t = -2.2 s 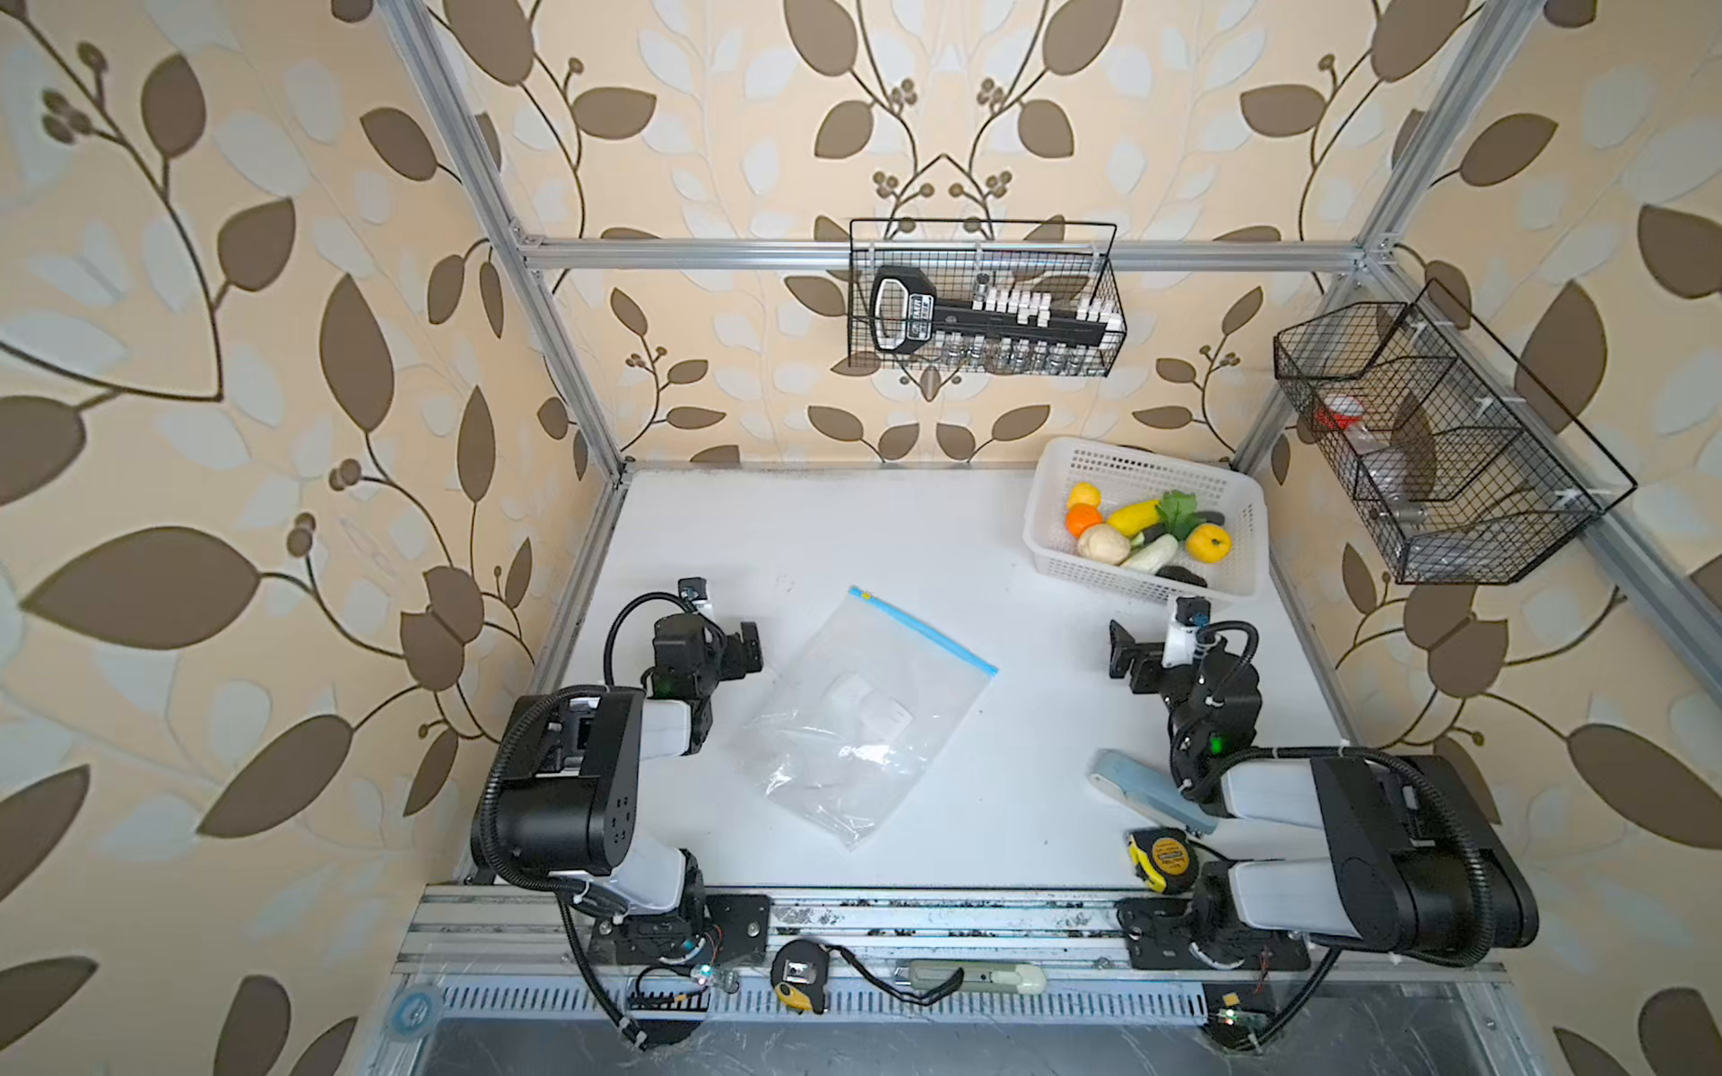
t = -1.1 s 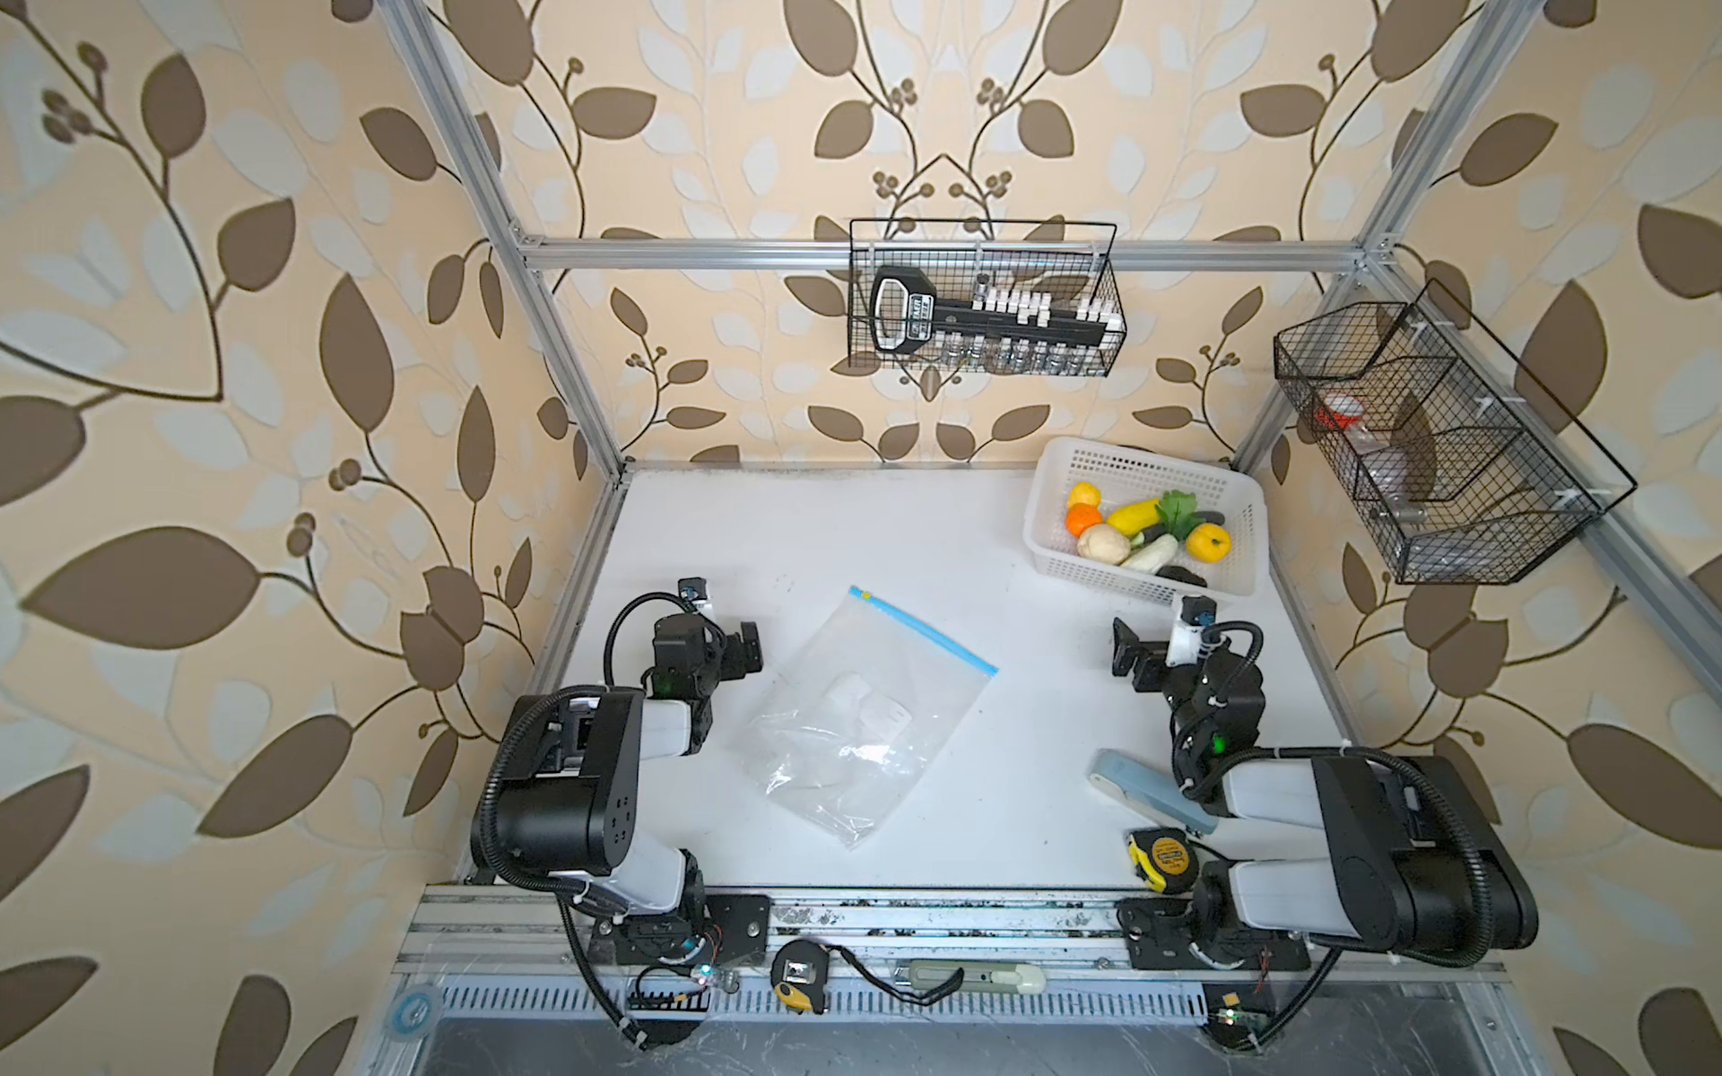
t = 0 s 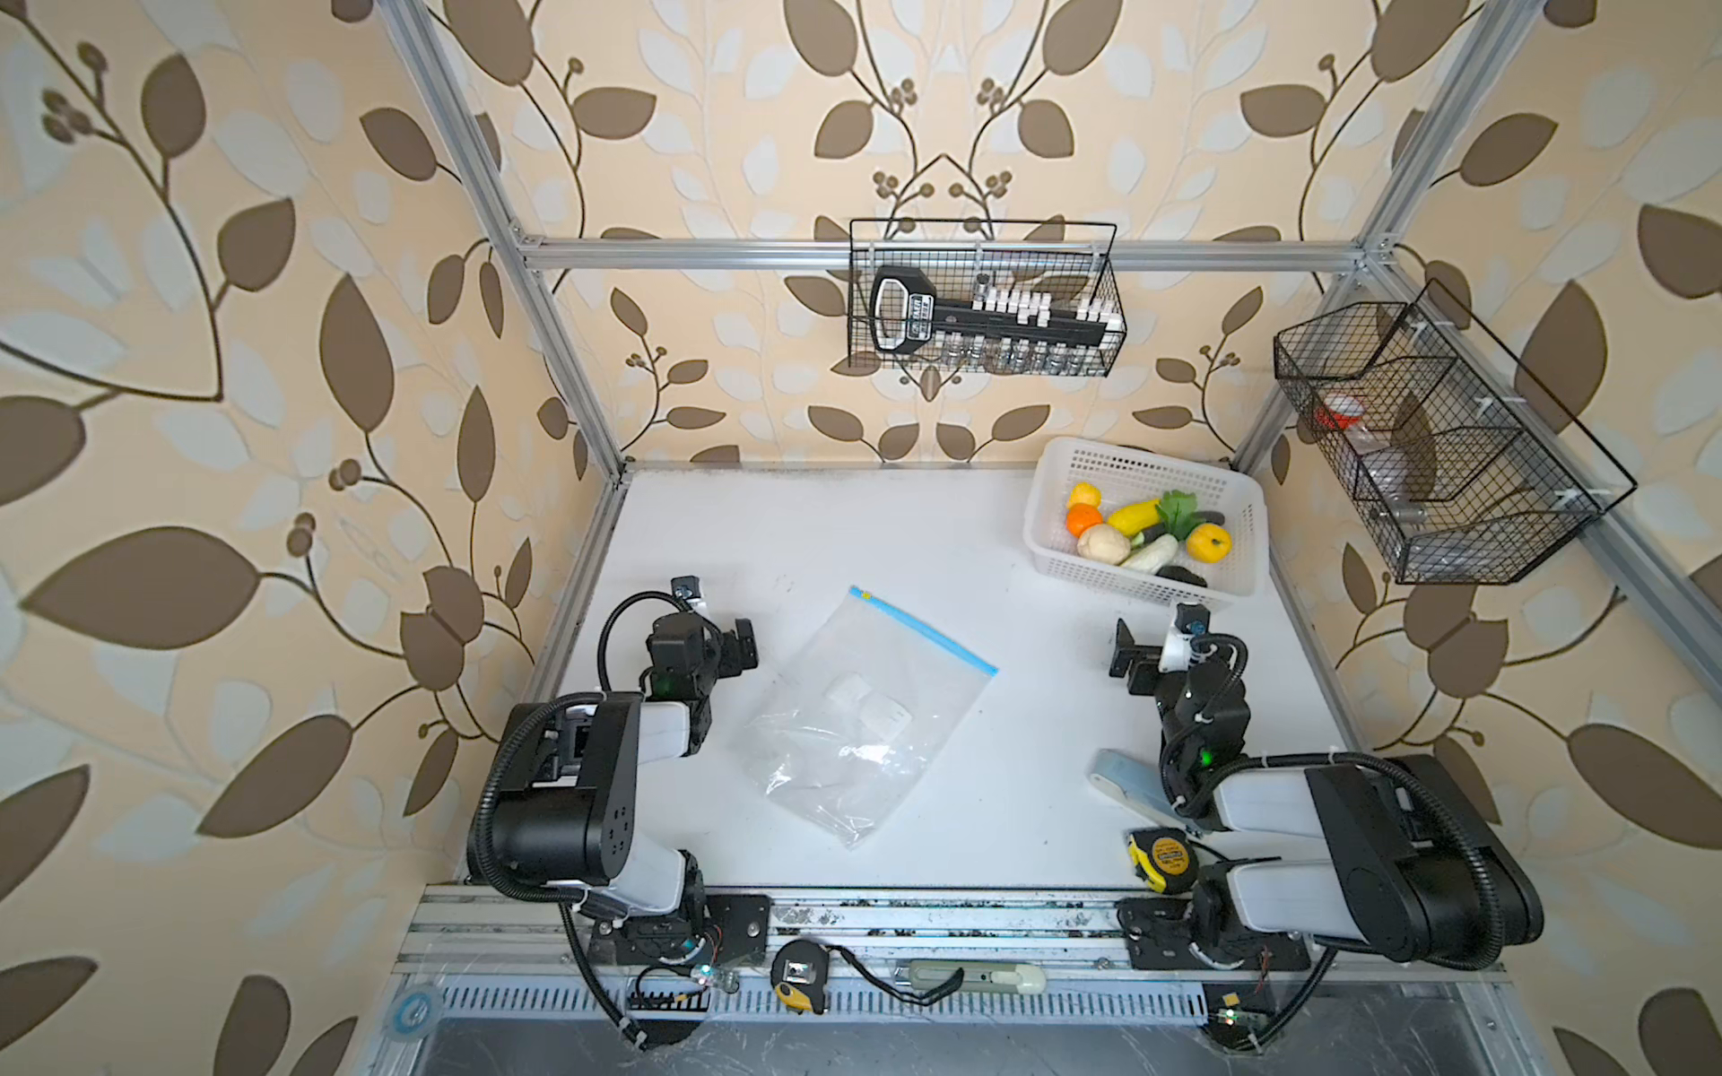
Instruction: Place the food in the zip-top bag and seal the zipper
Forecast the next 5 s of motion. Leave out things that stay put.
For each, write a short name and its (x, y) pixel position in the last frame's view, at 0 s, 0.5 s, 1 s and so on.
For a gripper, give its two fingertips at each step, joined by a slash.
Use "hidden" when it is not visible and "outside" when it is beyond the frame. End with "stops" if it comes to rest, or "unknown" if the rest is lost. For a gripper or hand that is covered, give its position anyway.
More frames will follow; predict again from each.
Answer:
robot's left gripper: (681, 634)/(744, 625) (662, 605)/(729, 590) (709, 634)/(774, 610) (703, 713)/(767, 673) (719, 775)/(778, 726) (739, 797)/(792, 743) (750, 767)/(801, 715) (757, 745)/(810, 699) (752, 714)/(809, 675) (732, 710)/(790, 671) (702, 715)/(762, 675)
robot's right gripper: (1121, 623)/(1191, 626) (1098, 585)/(1173, 586) (987, 661)/(1048, 643) (946, 660)/(1001, 642) (931, 655)/(983, 640) (922, 667)/(971, 655) (923, 689)/(970, 675) (929, 714)/(978, 700) (929, 732)/(978, 718) (926, 742)/(975, 728) (948, 736)/(1002, 722)

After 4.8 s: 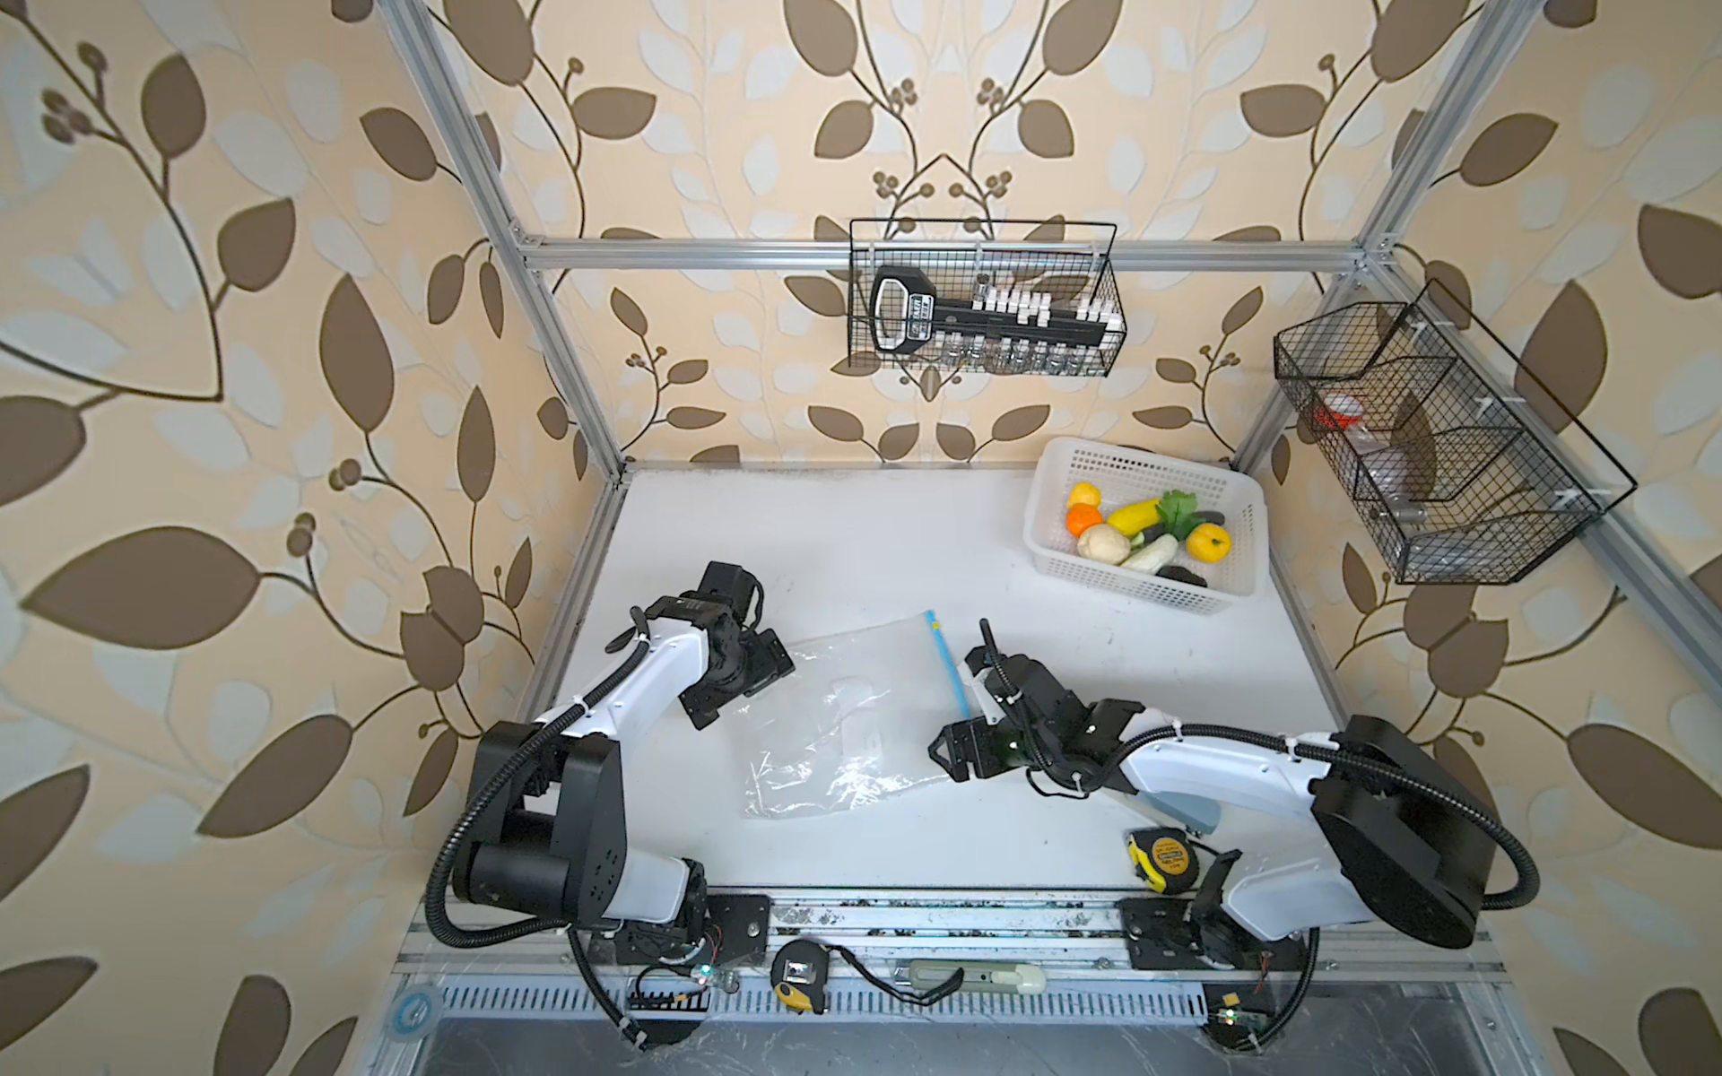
white plastic basket: (1146, 525) (1146, 525) (1146, 525) (1145, 525) (1135, 528) (1128, 532) (1121, 537) stops
beige potato: (1103, 543) (1103, 543) (1103, 543) (1103, 544) (1095, 555) (1088, 562) (1082, 569) stops
orange fruit: (1082, 519) (1082, 519) hidden hidden hidden hidden hidden (1047, 554) stops
small yellow lemon: (1084, 498) (1084, 498) hidden hidden hidden hidden hidden (1036, 530) stops
long yellow vegetable: (1135, 516) (1135, 516) hidden (1135, 517) (1121, 520) (1112, 525) (1102, 530) stops
white radish with green leaves: (1160, 538) (1160, 538) (1160, 538) (1159, 538) (1148, 541) (1140, 546) (1132, 552) stops
round yellow pepper: (1208, 543) (1208, 543) (1208, 543) (1207, 543) (1194, 543) (1185, 544) (1176, 545) stops
long dark eggplant: (1181, 527) (1181, 527) (1181, 527) (1180, 527) (1167, 527) (1156, 530) (1146, 533) stops
robot's left gripper: (718, 711)/(777, 674) (707, 695)/(767, 655) (719, 681)/(778, 641) (726, 683)/(785, 642) (729, 683)/(787, 643) (732, 683)/(789, 642) (760, 676)/(816, 640) (834, 729)/(888, 708) (853, 732)/(904, 712) stops
robot's right gripper: (933, 752)/(983, 738) (993, 618)/(1052, 616) (1010, 505)/(1057, 509) (1002, 529)/(1031, 529) (1004, 550)/(1023, 549) (1000, 584)/(1015, 582) (991, 592)/(1015, 588) (975, 723)/(992, 719) (969, 712)/(982, 711) (966, 716)/(977, 716) (962, 724)/(971, 724)

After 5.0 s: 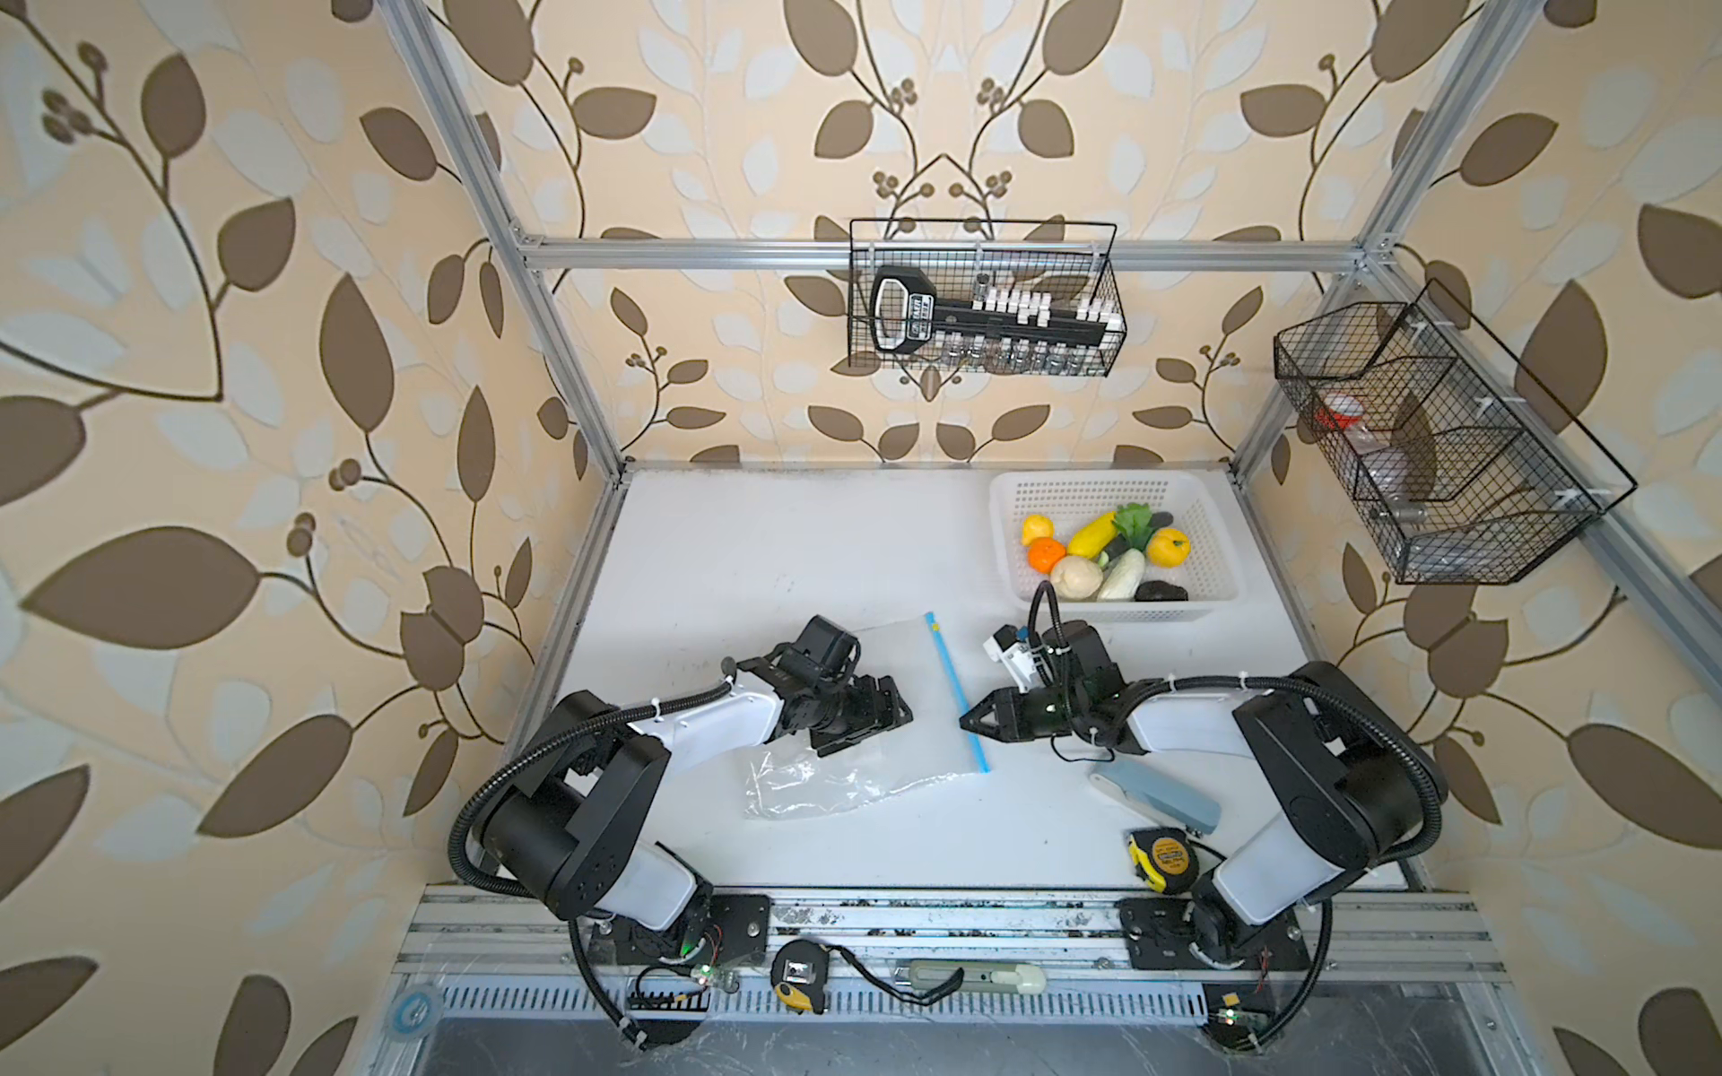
clear zip-top bag with blue zipper: (853, 713) (853, 713) (838, 720) (824, 726) (813, 729) (809, 734) (808, 742) (822, 742) (835, 737) (839, 723) (840, 710)
robot's left gripper: (862, 738)/(910, 718) (864, 735)/(911, 715) (861, 740)/(909, 718) (859, 716)/(908, 693) (882, 709)/(925, 699) (888, 712)/(910, 710) (891, 712)/(898, 712) (912, 710)/(913, 710) (934, 698)/(936, 698) stops
robot's right gripper: (962, 724)/(970, 724) (956, 727)/(963, 727) (945, 730)/(945, 730) (926, 735)/(926, 734) (918, 739)/(918, 738) (915, 736)/(917, 735) (916, 736)/(917, 735) (913, 736)/(926, 724) (946, 698)/(961, 691) (945, 712)/(951, 711) (935, 710)/(942, 710)

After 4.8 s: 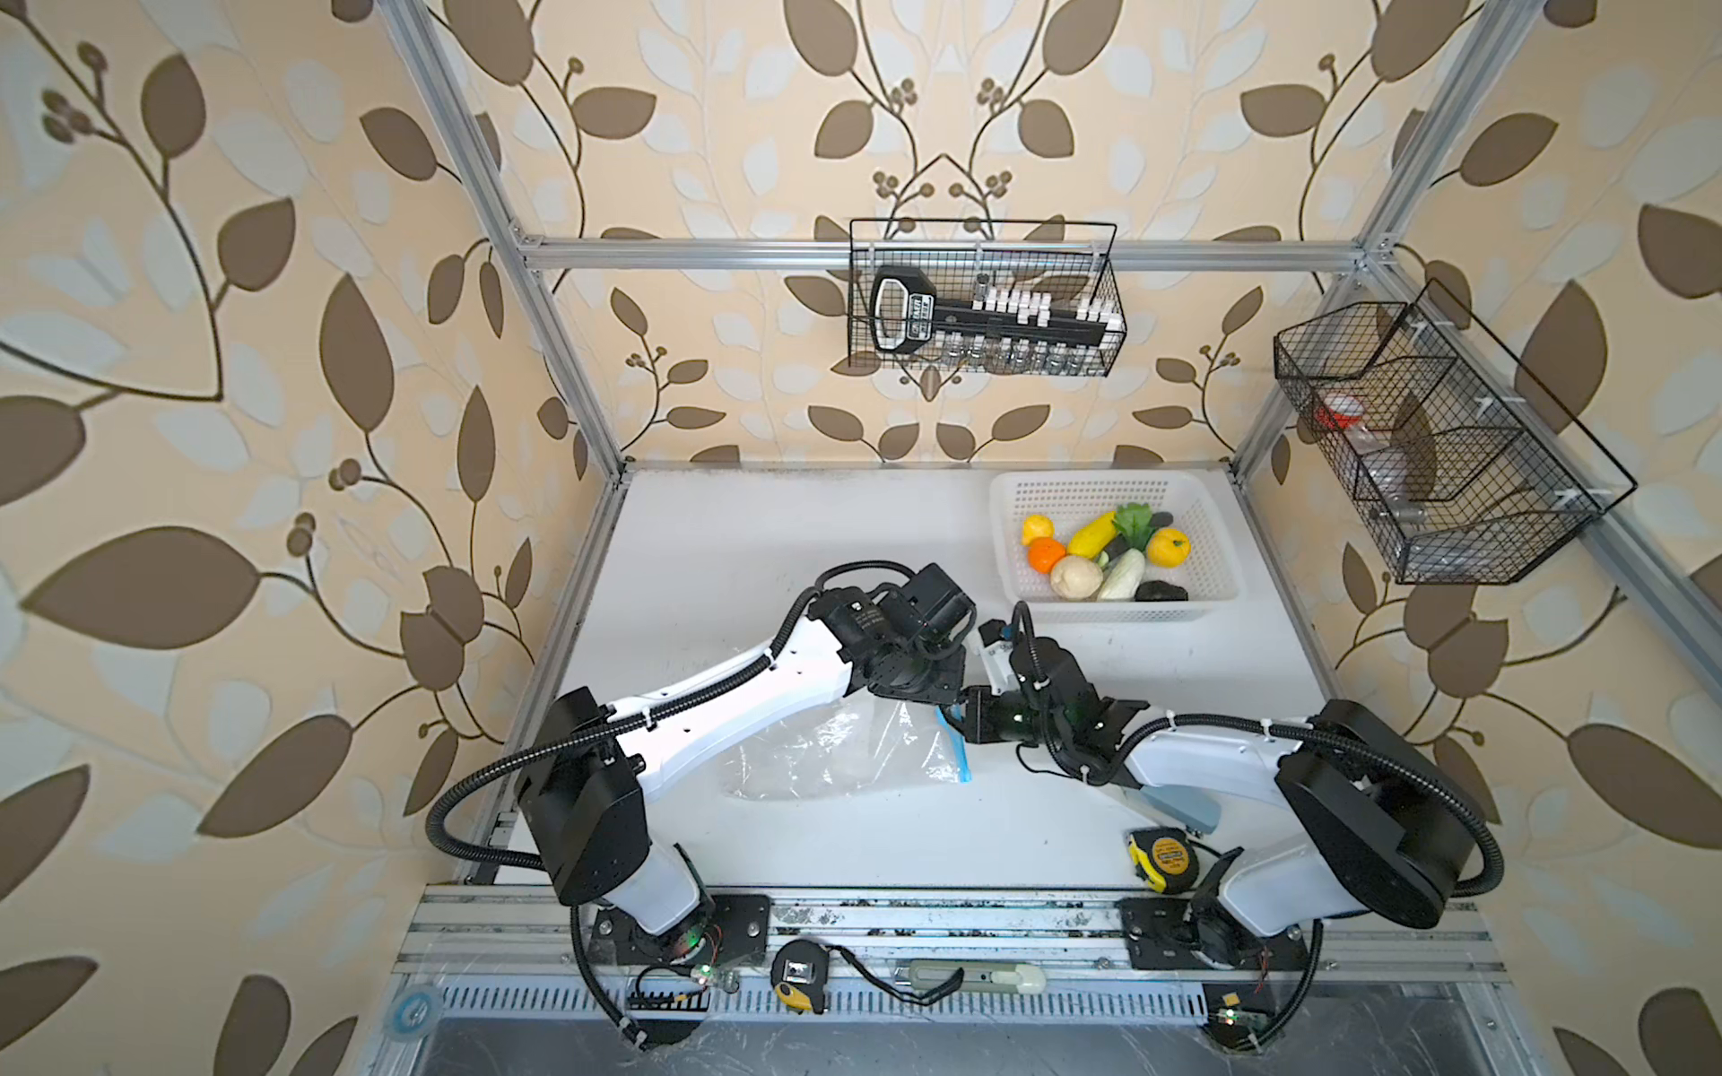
robot's right gripper: (937, 710)/(943, 710) (936, 708)/(944, 709) (941, 710)/(952, 712) (951, 661)/(974, 663) (1046, 551)/(1073, 557) (1063, 557)/(1106, 564) (1055, 563)/(1104, 571) (1047, 566)/(1097, 574) (1033, 570)/(1084, 578) stops

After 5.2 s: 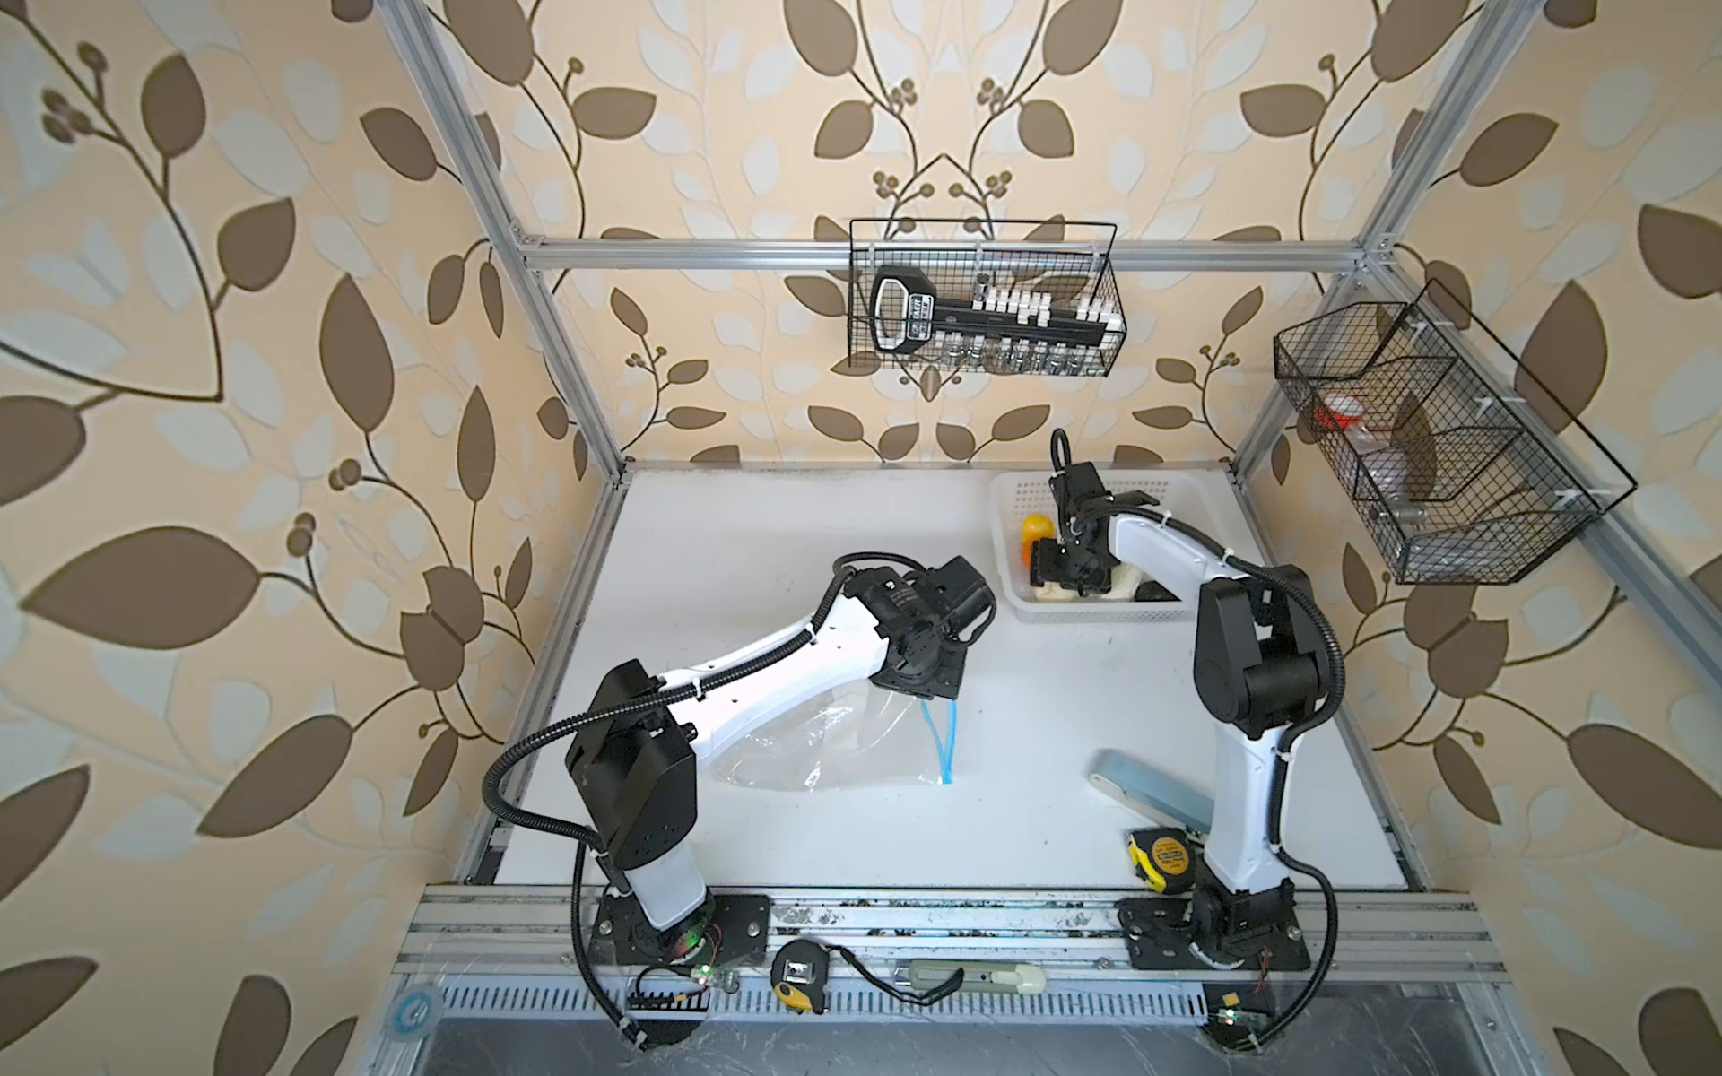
clear zip-top bag with blue zipper: (831, 702) (831, 702) (838, 700) (847, 697) (857, 694) (854, 696) (855, 704) (866, 709) (866, 697) (867, 693) (872, 677)
beige potato: (1057, 578) (1065, 566) (1054, 579) (1033, 615) (1012, 652) (998, 665) (990, 679) (982, 689) (974, 697) stops
robot's left gripper: (927, 682)/(929, 683) (927, 682)/(929, 683) (934, 678)/(936, 678) (950, 674)/(951, 674) (956, 674)/(957, 674) (954, 665)/(956, 665) (947, 672)/(949, 672) (963, 664)/(965, 664) stops
robot's right gripper: (1036, 580)/(1078, 585) (1042, 562)/(1083, 570) (1052, 544)/(1091, 556) (1012, 603)/(1042, 609) (980, 648)/(1002, 651) (974, 659)/(994, 663) (964, 669)/(986, 671) (958, 682)/(981, 682) (957, 694)/(983, 692) stops

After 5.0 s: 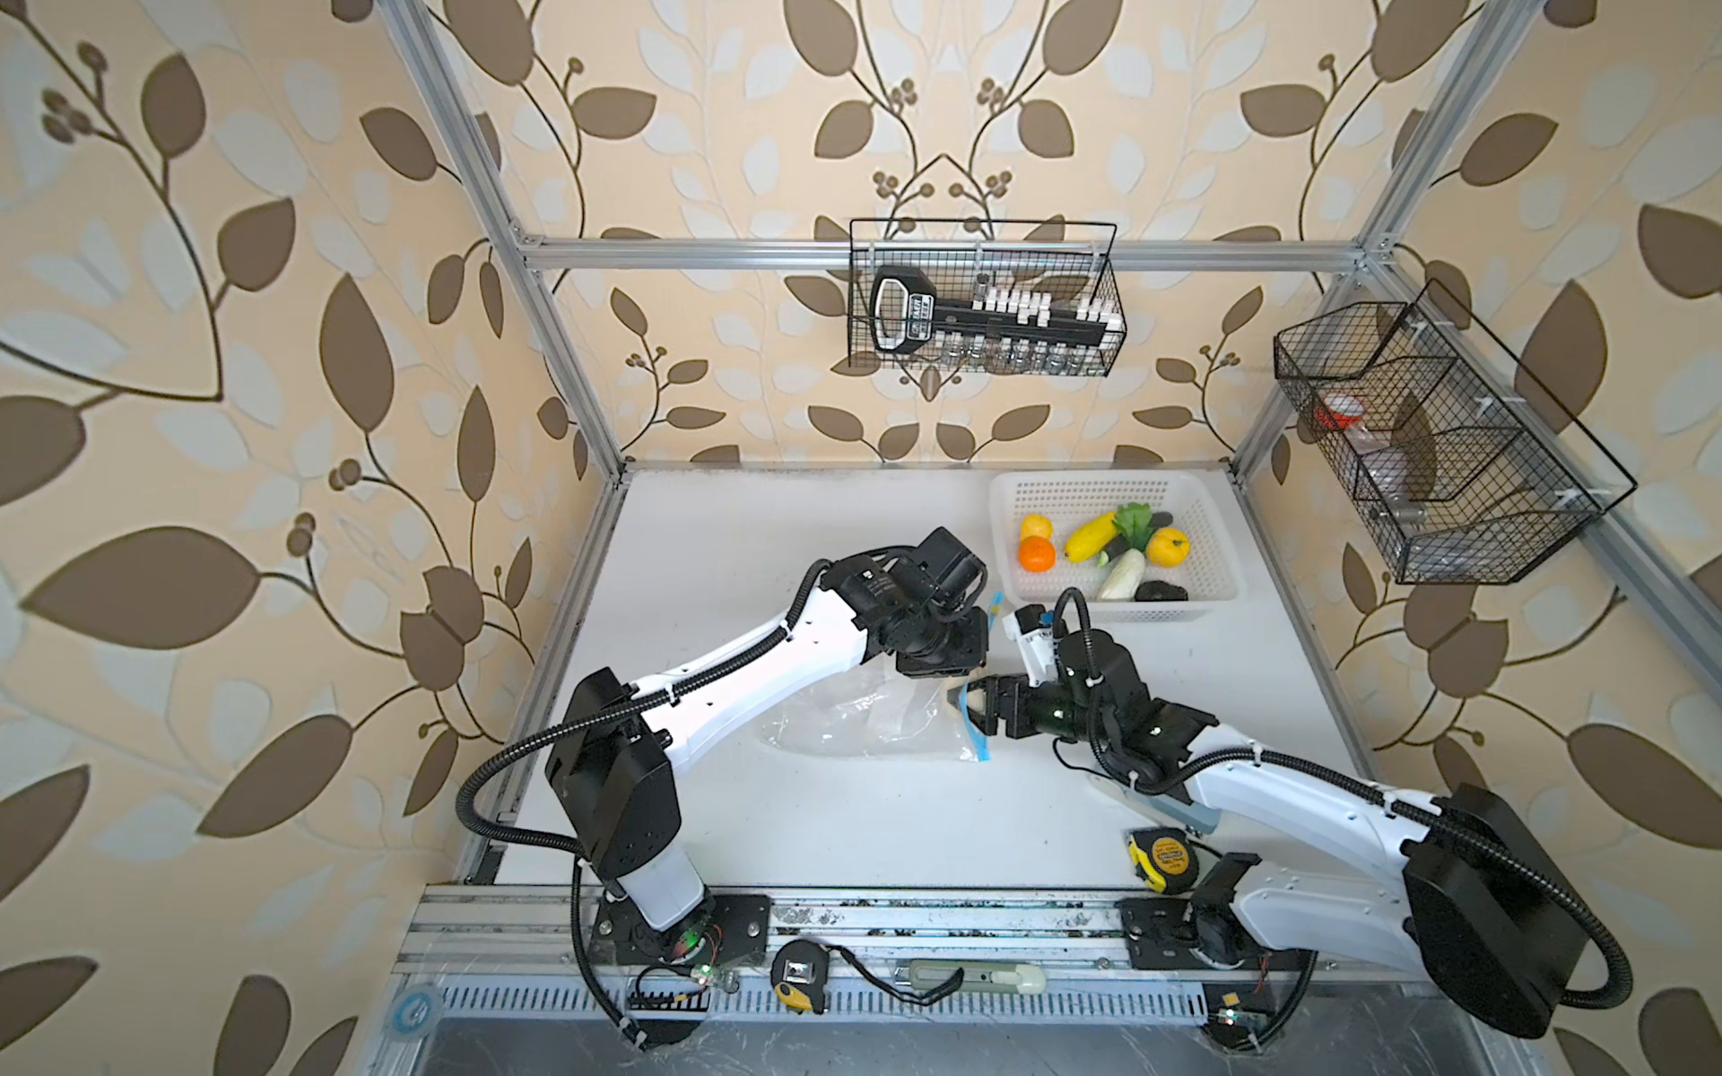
beige potato: (966, 699) (924, 693) (878, 684) stops
robot's right gripper: (950, 697)/(987, 692) (951, 689)/(989, 683) (962, 683)/(996, 677) (1056, 571)/(1097, 578) (1117, 538)/(1154, 554) (1126, 542)/(1156, 556) (1117, 553)/(1146, 567) (1111, 550)/(1140, 565) (1110, 549)/(1135, 563) (1118, 529)/(1143, 545) (1117, 552)/(1145, 567)

